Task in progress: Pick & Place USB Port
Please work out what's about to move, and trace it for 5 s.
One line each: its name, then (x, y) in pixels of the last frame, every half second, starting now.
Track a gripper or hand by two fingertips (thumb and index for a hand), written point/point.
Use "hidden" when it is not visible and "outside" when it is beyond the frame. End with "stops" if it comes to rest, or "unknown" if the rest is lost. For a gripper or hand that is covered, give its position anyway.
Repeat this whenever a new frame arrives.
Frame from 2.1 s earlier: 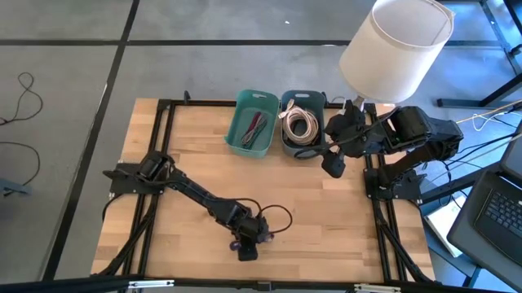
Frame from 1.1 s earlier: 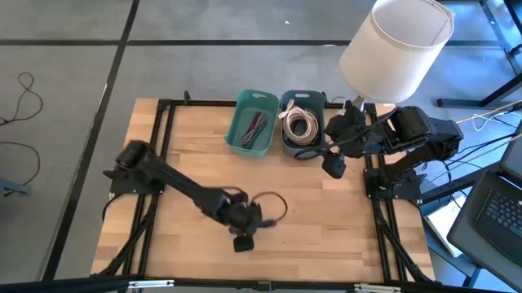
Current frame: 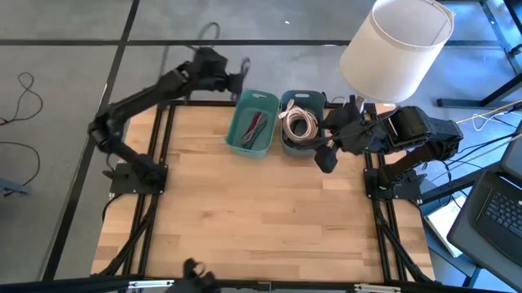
dark purple bundled USB cable: (241, 80) (254, 107) (258, 120) (261, 128) (263, 130) stops
robot's left gripper: (240, 81)/(241, 81) (254, 108)/(255, 108) (250, 116)/(251, 116) (252, 127)/(253, 127) (255, 123)/(259, 125) (256, 119)/(261, 121) (226, 102)/(224, 109) (216, 141)/(216, 142) (229, 159)/(229, 159) (182, 138)/(182, 138) (186, 152)/(186, 152)
robot's right gripper: (306, 143)/(317, 125) (307, 143)/(318, 126) (309, 144)/(320, 126) (310, 145)/(320, 127) (310, 145)/(320, 128) (312, 147)/(322, 129) (312, 144)/(322, 126) (293, 150)/(296, 133) (278, 149)/(278, 147) (329, 142)/(329, 142) (322, 163)/(322, 163)

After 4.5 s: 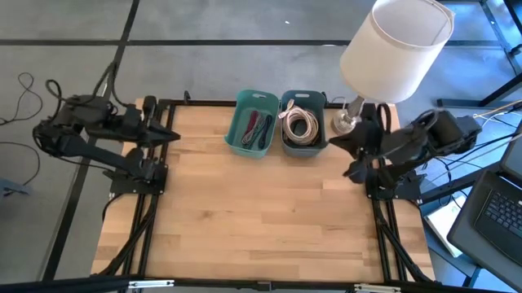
robot's left gripper: (182, 138)/(182, 138) (186, 152)/(186, 152) (191, 161)/(191, 161) (200, 169)/(200, 169) (204, 162)/(204, 162) (205, 158)/(205, 159) (205, 157)/(205, 157) (204, 158)/(204, 158) (204, 158)/(204, 158) (204, 159)/(204, 159) (205, 153)/(206, 153)
robot's right gripper: (329, 142)/(329, 142) (322, 163)/(322, 163) (315, 180)/(315, 180) (313, 180)/(313, 180) (308, 165)/(308, 165) (320, 159)/(320, 159) (326, 167)/(326, 167) (321, 173)/(321, 173) (321, 172)/(321, 170) (322, 170)/(323, 168) (325, 157)/(325, 155)

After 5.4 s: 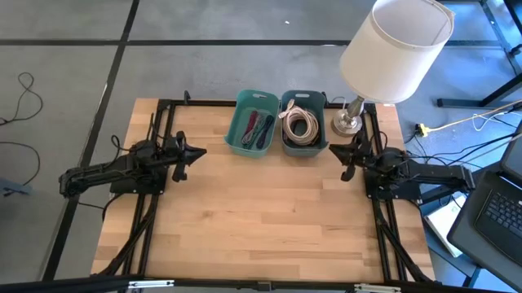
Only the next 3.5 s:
human hand: outside outside outside outside (498, 250)/(479, 227) (495, 250)/(477, 228) (490, 249)/(475, 228) (488, 249)/(474, 229)
robot's right gripper: (329, 148)/(330, 146) (330, 146)/(331, 144) (327, 162)/(327, 159) (328, 167)/(327, 165) stops

